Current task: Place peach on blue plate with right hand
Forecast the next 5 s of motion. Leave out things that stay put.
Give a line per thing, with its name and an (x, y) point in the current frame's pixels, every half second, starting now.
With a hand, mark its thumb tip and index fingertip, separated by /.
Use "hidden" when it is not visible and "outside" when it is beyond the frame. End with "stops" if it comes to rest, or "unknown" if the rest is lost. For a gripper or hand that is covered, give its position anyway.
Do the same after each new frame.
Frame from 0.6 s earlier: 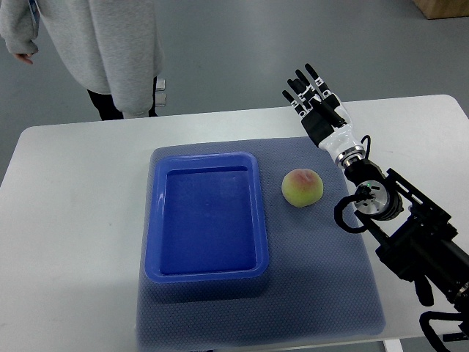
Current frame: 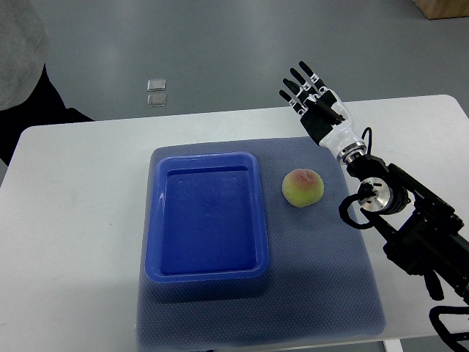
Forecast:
yellow-red peach: (303, 188) (303, 188) (303, 188) (302, 188) (301, 186) (295, 159) (277, 104) (196, 162) (219, 183) (221, 198) (223, 202)
black and white robot hand: (298, 87)/(301, 63) (306, 128)/(291, 101) (314, 168)/(281, 140) (316, 196)/(278, 167) (311, 201)/(280, 175) (303, 175)/(274, 151) (288, 124)/(252, 97) (206, 180)/(173, 156) (227, 199)/(200, 174) (228, 213)/(199, 186) (213, 192)/(173, 151)

